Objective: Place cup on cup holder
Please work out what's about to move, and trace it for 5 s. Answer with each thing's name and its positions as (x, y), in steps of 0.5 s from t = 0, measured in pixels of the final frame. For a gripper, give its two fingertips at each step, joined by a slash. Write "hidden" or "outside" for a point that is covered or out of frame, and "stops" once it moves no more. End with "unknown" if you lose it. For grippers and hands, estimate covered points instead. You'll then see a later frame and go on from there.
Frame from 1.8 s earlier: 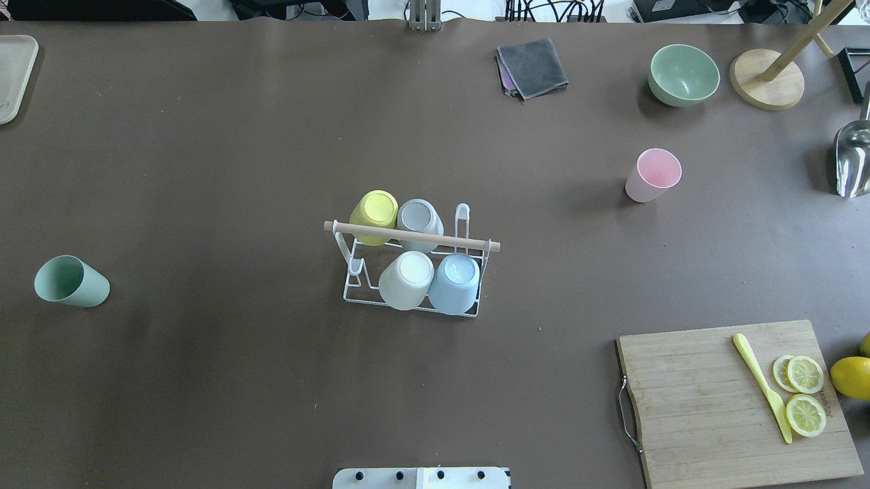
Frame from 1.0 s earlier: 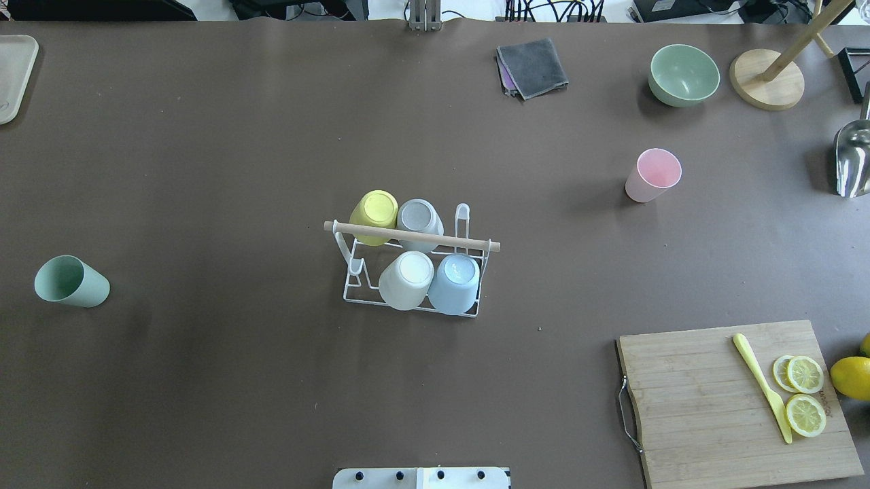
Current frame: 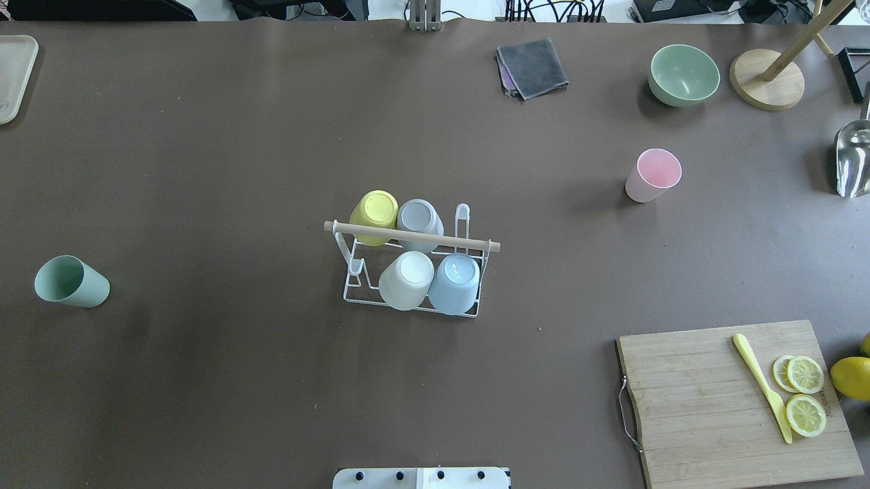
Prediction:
robot's left gripper: outside outside outside outside outside outside outside outside outside outside/(11, 146) (7, 181)/(65, 188)
robot's right gripper: outside outside (792, 167)/(832, 146) (748, 161)/(784, 135) (699, 155)/(731, 125) (657, 163)/(684, 127) (630, 164)/(651, 126) (617, 177)/(632, 137) (618, 191)/(625, 150) (624, 203)/(626, 162) (639, 201)/(637, 161)

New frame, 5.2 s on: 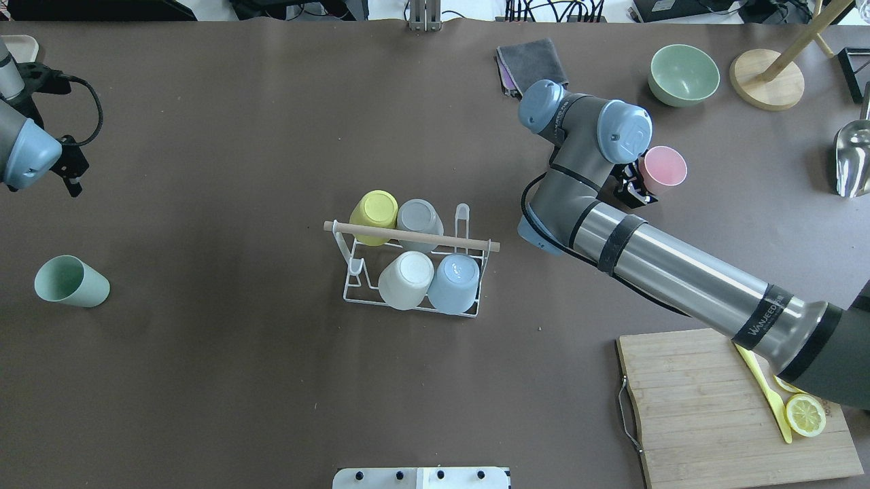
pink cup: (659, 173) (667, 169) (673, 167) (678, 164) (700, 145) (739, 126) (766, 112) (772, 107) (755, 88) (739, 68) (708, 63)
robot's left gripper: (6, 191)/(64, 196) (20, 211)/(75, 211) (47, 231)/(100, 231) (50, 251)/(102, 253) (44, 263)/(95, 266) (42, 273)/(94, 275) (43, 280)/(96, 282) (46, 288)/(98, 289) (47, 291)/(100, 291) (48, 291)/(102, 292) (60, 304)/(99, 305)
robot's right gripper: (645, 202)/(642, 162) (653, 203)/(650, 163) (658, 201)/(655, 162) (665, 196)/(663, 166) (686, 175)/(685, 143) (722, 152)/(727, 119) (747, 132)/(757, 103) (737, 139)/(742, 110) (724, 120)/(723, 86) (707, 97)/(710, 60) (692, 75)/(701, 37)

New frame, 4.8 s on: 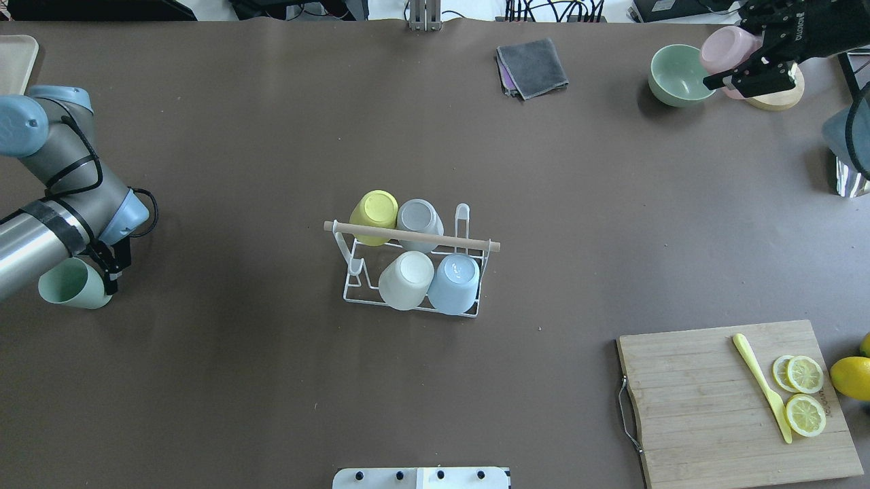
pink cup: (733, 61) (662, 66) (575, 68) (542, 92) (509, 141) (484, 172) (470, 185) (463, 194) (462, 196) (461, 218) (464, 224)
mint green cup: (75, 283) (75, 291) (71, 288) (63, 268) hidden hidden (104, 117) (164, 85) (206, 85) (246, 140) (297, 204)
robot's left gripper: (57, 299)/(100, 300) (58, 306)/(98, 307) (55, 301)/(97, 302) (39, 260)/(81, 270) (18, 189)/(54, 212) (49, 125)/(78, 158) (119, 88)/(148, 120) (168, 58)/(197, 89) (205, 59)/(231, 89) (254, 114)/(276, 148) (298, 173)/(323, 203)
robot's right gripper: (699, 83)/(706, 45) (641, 76)/(655, 39) (544, 73)/(562, 40) (503, 111)/(517, 80) (483, 154)/(491, 121) (452, 183)/(460, 149) (438, 206)/(445, 170) (434, 206)/(442, 170) (434, 206)/(443, 170) (439, 209)/(450, 162) (440, 209)/(451, 161)

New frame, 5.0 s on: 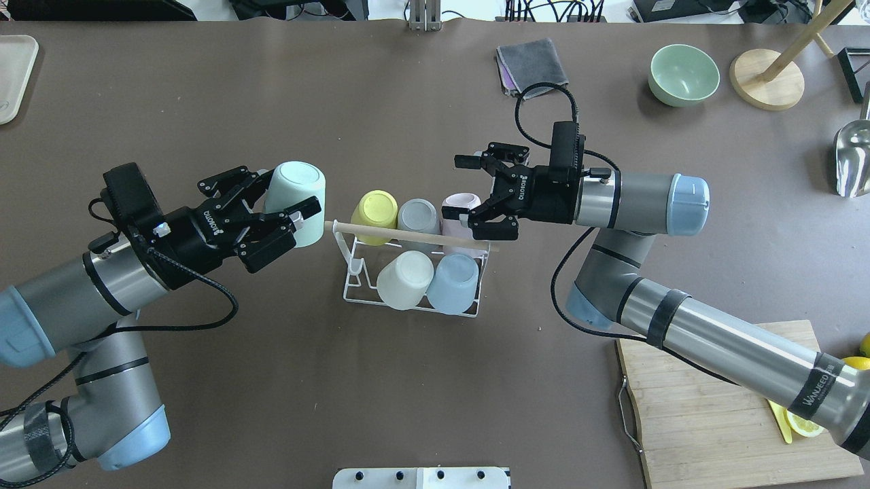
mint green cup: (295, 202) (317, 226) (339, 249) (351, 258) (353, 252) (355, 246) (352, 246) (349, 247) (351, 265) (353, 283) (353, 283)
robot's left gripper: (296, 172)/(320, 203) (326, 207)/(355, 238) (344, 233)/(375, 265) (343, 221)/(375, 252) (346, 215)/(378, 244) (349, 219)/(381, 249) (347, 220)/(379, 249) (345, 221)/(376, 250) (336, 220)/(372, 255) (322, 213)/(362, 256) (317, 160)/(352, 208)
robot's right gripper: (439, 209)/(450, 161) (451, 197)/(461, 150) (463, 132)/(475, 90) (498, 83)/(513, 49) (548, 41)/(572, 21) (604, 28)/(642, 23) (647, 54)/(697, 53) (717, 121)/(771, 123) (805, 163)/(861, 163) outside outside

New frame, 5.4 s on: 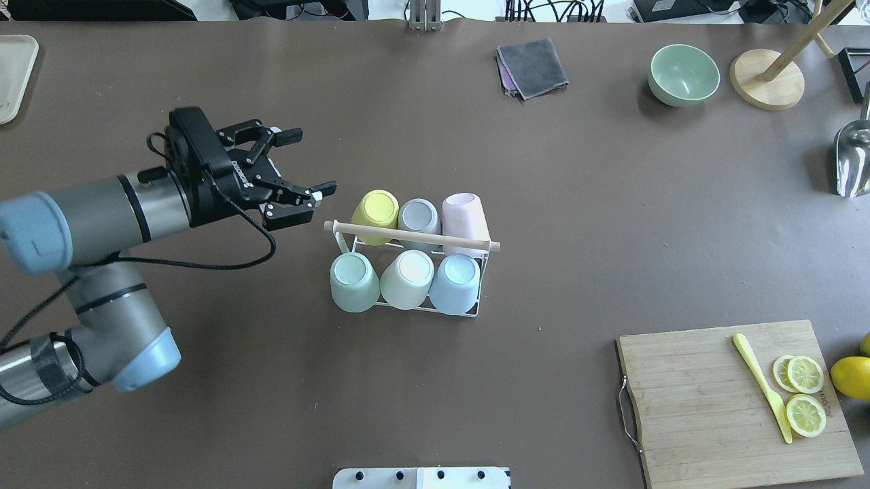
robot's left gripper: (271, 120)/(299, 168) (163, 90)/(195, 124) (21, 109)/(72, 124) outside outside outside outside outside outside stops

